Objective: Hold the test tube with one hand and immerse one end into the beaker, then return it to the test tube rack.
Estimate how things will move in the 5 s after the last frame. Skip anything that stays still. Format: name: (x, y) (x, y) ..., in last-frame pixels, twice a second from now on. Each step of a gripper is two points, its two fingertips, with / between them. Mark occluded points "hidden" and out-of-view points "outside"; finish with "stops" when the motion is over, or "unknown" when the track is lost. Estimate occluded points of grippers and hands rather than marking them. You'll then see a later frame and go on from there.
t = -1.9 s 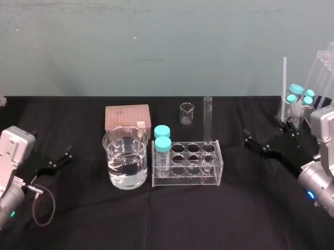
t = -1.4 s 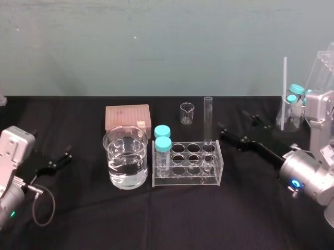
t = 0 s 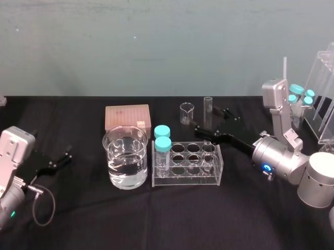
clear glass test tube: (208, 133) (208, 133) (207, 133) (206, 133) (206, 126) (211, 109) (219, 89) (222, 81) (221, 83) stops
robot's right gripper: (189, 121)/(211, 109) (192, 119)/(208, 110) (198, 117)/(204, 113) (199, 116)/(204, 113) (199, 108)/(204, 105) (204, 95)/(210, 92) (216, 65)/(222, 61) (218, 63)/(224, 59) (216, 66)/(221, 63) stops

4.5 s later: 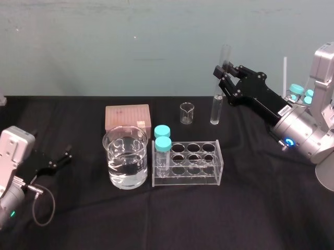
clear glass test tube: (220, 85) (221, 85) (208, 86) (178, 90) (147, 94) (126, 102) (122, 113) (121, 118) stops
robot's right gripper: (215, 67)/(221, 63) (216, 67)/(221, 64) (211, 64)/(217, 61) (163, 48)/(169, 43) (125, 67)/(129, 62) (116, 86)/(120, 81) (112, 98)/(116, 93) (111, 104)/(115, 99) stops

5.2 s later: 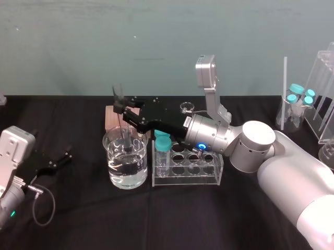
clear glass test tube: (123, 119) (123, 120) (123, 120) (123, 120) (123, 121) (123, 121) (123, 121) (123, 120) (123, 120) (122, 120) (123, 109)
robot's right gripper: (113, 105)/(117, 100) (113, 105)/(117, 100) (114, 105)/(117, 100) (113, 106)/(117, 101) (113, 106)/(117, 102) (114, 106)/(117, 102) (113, 106)/(117, 102) (113, 106)/(117, 102) (114, 106)/(117, 101) (113, 107)/(117, 102) (114, 95)/(118, 90)

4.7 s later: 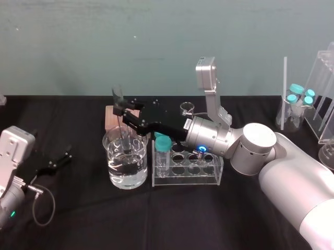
clear glass test tube: (122, 121) (124, 101) (144, 67) (189, 80) (216, 104) (214, 114) (211, 116) (211, 123) (211, 126) (209, 125) (208, 126)
robot's right gripper: (113, 107)/(117, 102) (115, 84)/(119, 79) (137, 48)/(142, 42) (195, 54)/(201, 50) (212, 89)/(217, 85) (209, 96)/(214, 93) (204, 98)/(209, 95) (204, 104)/(209, 101) (205, 108)/(210, 105) (202, 107)/(207, 104) (201, 108)/(206, 105)

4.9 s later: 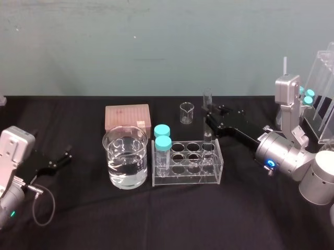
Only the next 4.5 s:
clear glass test tube: (208, 126) (208, 127) (208, 128) (207, 130) (206, 132) stops
robot's right gripper: (201, 107)/(206, 105) (200, 110)/(205, 107) (201, 110)/(206, 107) (197, 111)/(208, 105) (193, 114)/(213, 102) (212, 91)/(236, 79) (254, 109)/(281, 102) (254, 117)/(281, 111) stops

